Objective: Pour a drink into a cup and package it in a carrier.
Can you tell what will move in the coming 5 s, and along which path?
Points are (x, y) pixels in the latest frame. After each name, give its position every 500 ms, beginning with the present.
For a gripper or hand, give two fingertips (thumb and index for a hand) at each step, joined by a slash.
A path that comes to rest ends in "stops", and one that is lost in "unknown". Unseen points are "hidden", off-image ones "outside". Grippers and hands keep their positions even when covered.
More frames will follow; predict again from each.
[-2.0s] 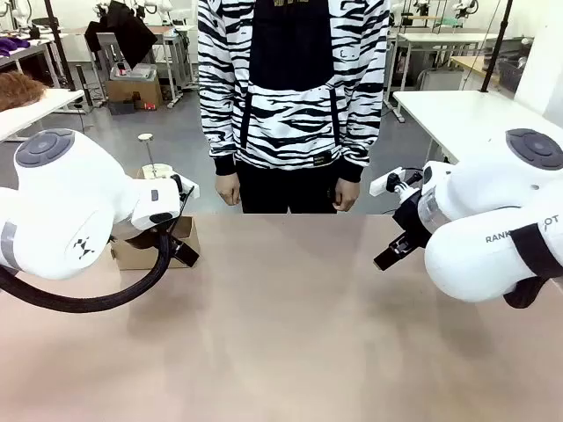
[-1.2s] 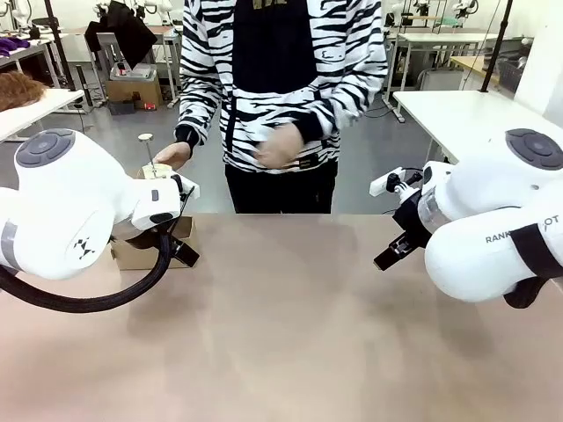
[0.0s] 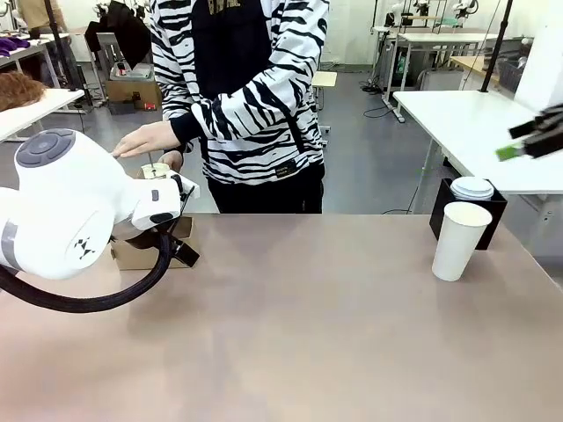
white paper cup: (460, 241) (460, 241) (460, 241) (460, 241) (460, 241) (460, 241) (460, 241) (459, 241) (456, 240) (455, 240) (449, 231)
glass French press: (162, 197) (162, 197) (162, 197) (162, 197) (192, 180) (243, 152) (271, 127) (251, 139) (244, 147) (254, 145) (268, 140)
hand on the left: (160, 162)/(167, 173) (165, 164)/(171, 175) (164, 167)/(170, 177) (164, 168)/(170, 178) (191, 149)/(193, 161) (236, 119)/(232, 134) (262, 89)/(255, 106) (241, 101)/(235, 120) (235, 107)/(229, 126) (245, 105)/(240, 124) (259, 101)/(254, 120)
hand on the right: (126, 155)/(113, 156) (137, 167)/(121, 168) (142, 173)/(126, 170) (142, 173)/(126, 171) (179, 153)/(163, 151) (240, 119)/(226, 117) (274, 90)/(261, 84) (257, 101)/(243, 98) (250, 108)/(235, 105) (260, 106)/(245, 103) (273, 103)/(258, 100)
robot's right gripper: (504, 135)/(490, 153) (529, 158)/(529, 180) (529, 156)/(527, 176) (527, 210)/(530, 227) (493, 234)/(495, 252) (484, 232)/(485, 251) (473, 233)/(473, 251) (461, 234)/(462, 252) (446, 232)/(447, 249) (438, 233)/(439, 249) (438, 233)/(439, 248)

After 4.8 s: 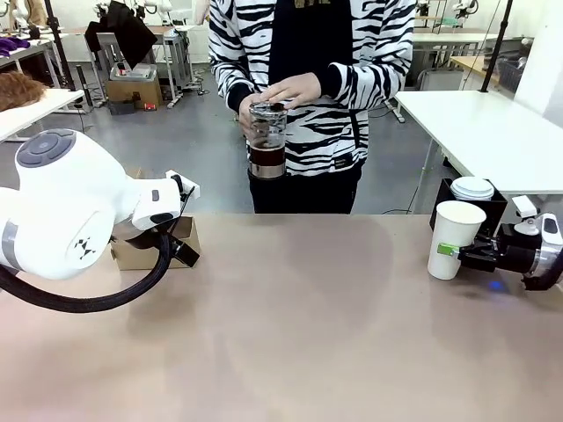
white paper cup: (454, 239) (442, 220) (430, 200) (375, 187) (337, 187) (337, 190) stops
glass French press: (267, 141) (269, 139) (270, 138) (268, 135) (272, 134) (283, 138) (298, 142) (304, 144) stops
hand on the left: (259, 102)/(253, 120) (260, 100)/(254, 119) (262, 98)/(256, 118) (261, 95)/(254, 114) (263, 95)/(257, 113) (273, 103)/(269, 120) (291, 110)/(286, 124) (304, 110)/(297, 124) (312, 110)/(303, 123) (319, 110)/(309, 122) (322, 111)/(312, 123)
hand on the right: (273, 104)/(258, 100) (274, 103)/(260, 99) (276, 102)/(261, 98) (276, 98)/(262, 93) (281, 96)/(268, 91) (295, 100)/(285, 95) (308, 101)/(308, 104) (313, 100)/(322, 112) (314, 100)/(328, 116) (315, 99)/(335, 120) (316, 100)/(337, 122)
robot's right gripper: (437, 233)/(437, 248) (439, 233)/(439, 248) (434, 204)/(435, 218) (354, 179)/(349, 190) (322, 182)/(314, 191) (330, 187)/(322, 195) stops

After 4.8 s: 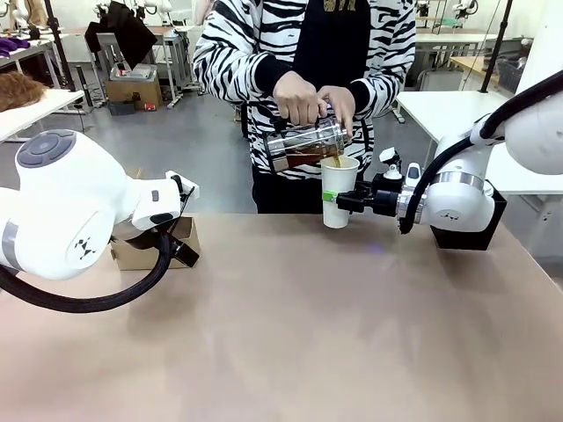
glass French press: (305, 145) (305, 148) (304, 151) (286, 157) (233, 174) (172, 195) (162, 199) stops
hand on the left: (325, 110)/(314, 121) (318, 112)/(308, 125) (311, 114)/(302, 128) (283, 120)/(277, 138) (226, 137)/(224, 155) (173, 158)/(177, 171) (189, 180)/(190, 190) (228, 209)/(222, 216) (251, 210)/(246, 217) (284, 206)/(284, 213) (310, 210)/(316, 218)
hand on the right: (318, 99)/(339, 122) (315, 101)/(335, 122) (312, 102)/(331, 121) (292, 112)/(296, 119) (235, 137)/(222, 133) (170, 164)/(154, 162) (231, 173)/(222, 177) (346, 181)/(350, 190) (400, 180)/(412, 188) (473, 173)/(489, 182) (433, 169)/(444, 179)

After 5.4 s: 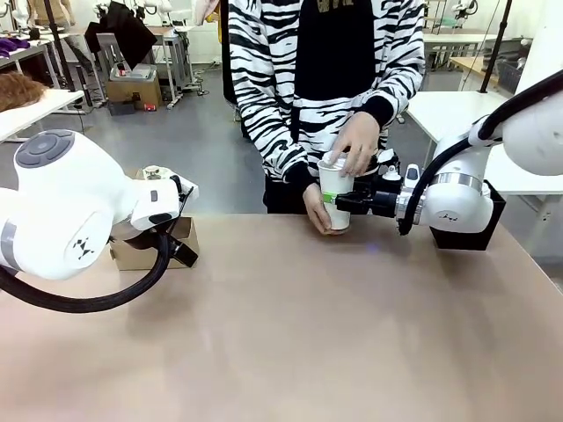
white paper cup: (337, 193) (337, 193) (337, 193) (337, 193) (337, 193) (337, 193) (338, 187) (347, 146) (375, 65) (386, 50) (384, 59)
glass French press: (162, 199) (162, 199) (162, 199) (162, 199) (162, 199) (162, 198) (179, 192) (279, 163) (406, 114) (452, 94) hidden
white plastic lid: (341, 159) (337, 162) (339, 164) (339, 164) (339, 164) (339, 164) (340, 157) (351, 111) (381, 12) hidden (390, 2)
hand on the left: (329, 223)/(340, 232) (331, 222)/(330, 231) (328, 220)/(325, 229) (307, 213)/(310, 222) (246, 207)/(248, 214) (170, 166)/(175, 177) (180, 158)/(184, 169) (275, 130)/(269, 145) (393, 94)/(391, 105) (442, 83)/(441, 93) outside
hand on the right: (331, 162)/(343, 174) (318, 158)/(325, 166) (318, 161)/(325, 171) (344, 135)/(352, 143) (343, 158)/(347, 168) (343, 176)/(345, 186) (340, 171)/(341, 182) outside outside outside outside
robot's right gripper: (330, 188)/(321, 196) (330, 188)/(321, 196) (330, 188)/(321, 196) (329, 189)/(321, 197) (329, 189)/(321, 197) (329, 189)/(321, 197) (330, 189)/(321, 196) (337, 141)/(328, 149) (359, 71)/(350, 75) (371, 53)/(361, 58) (369, 59)/(358, 63)

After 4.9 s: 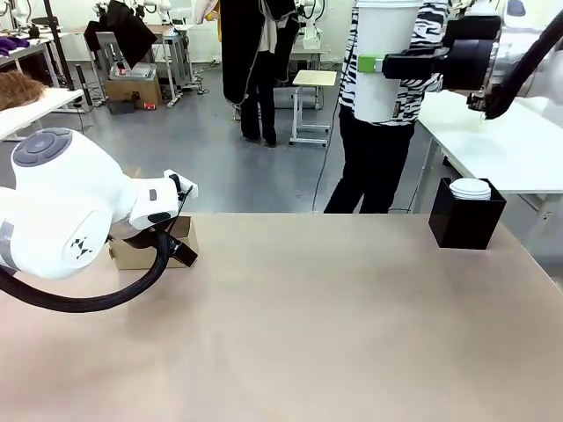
cardboard cup carrier: (153, 234) (153, 234) (153, 234) (153, 234) (153, 234) (153, 234) (153, 234) (153, 234) (152, 235) (151, 235) (174, 225)
white lidded cup: hidden hidden (126, 223) (126, 223) (126, 223) (126, 223) (126, 223) (126, 223) (125, 223) (124, 223) (142, 213)
hand on the left: outside outside (481, 88)/(480, 98) (479, 89)/(479, 101) (432, 101)/(431, 110) (357, 120)/(351, 124) (323, 118)/(320, 123) (280, 120)/(276, 127) (267, 128)/(264, 133) (254, 135)/(251, 140) (251, 151)/(250, 157)
hand on the right: outside outside outside outside outside outside outside (353, 120)/(351, 125) (343, 131)/(342, 136) (334, 142)/(333, 147) (333, 154)/(332, 160)
robot's left gripper: (194, 264)/(164, 244) (194, 264)/(164, 244) (192, 250)/(161, 232) (174, 189)/(134, 178) (162, 170)/(120, 165) (166, 174)/(126, 170) (154, 179)/(128, 177) (150, 184)/(133, 183) (144, 187)/(143, 187) (144, 187)/(143, 187) (160, 164)/(159, 164)

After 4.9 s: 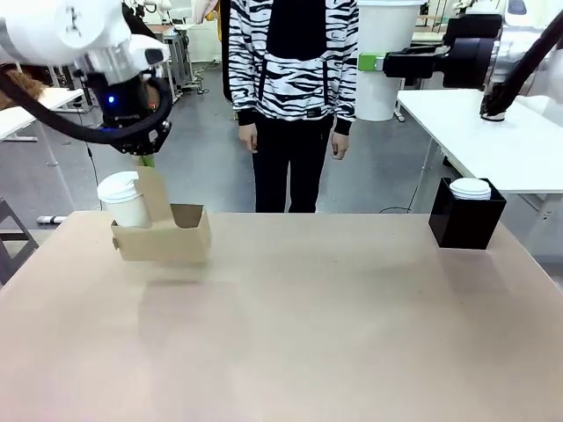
white paper cup: (384, 58) (384, 58) (384, 58) (384, 58) (384, 58) (383, 59) (383, 61) (371, 94) (364, 138) (363, 149) (349, 170)
white plastic lid: (390, 1) (390, 1) (390, 1) (390, 1) (390, 1) (389, 2) (389, 3) (375, 42) (367, 89) (366, 102) (353, 126)
cardboard cup carrier: (161, 222) (225, 237) (286, 280) stops
white lidded cup: (129, 210) (191, 223) (256, 266) (259, 268) stops
hand on the left: (255, 147)/(254, 153) (237, 166)/(235, 172) (237, 187)/(238, 193) (228, 196)/(227, 202) (219, 205)/(216, 211) (226, 208)/(221, 215) (243, 208)/(238, 215) (252, 208)/(247, 214) stops
hand on the right: (334, 153)/(334, 159) (325, 160)/(324, 165) (340, 179)/(339, 185) (339, 188)/(337, 194) (338, 197)/(336, 203) (342, 202)/(339, 208) (348, 205)/(345, 211) (354, 207)/(351, 213) (355, 208)/(352, 213) (353, 208)/(350, 214) outside
robot's left gripper: (152, 168)/(151, 168) (217, 171)/(216, 171) (287, 217)/(286, 217) (290, 226)/(289, 226) (292, 227)/(291, 227) (294, 227)/(293, 227) (312, 223)/(269, 223) (302, 194)/(264, 194) (229, 149)/(186, 143) (188, 163)/(156, 150) (162, 175)/(139, 156)
robot's right gripper: (369, 58)/(359, 62) (369, 58)/(359, 62) (369, 58)/(359, 62) (369, 58)/(359, 62) (369, 58)/(359, 62) (369, 58)/(359, 62) (369, 58)/(359, 62) (354, 96)/(350, 98) (343, 141)/(354, 146) (341, 149)/(353, 159) (328, 167)/(341, 180)

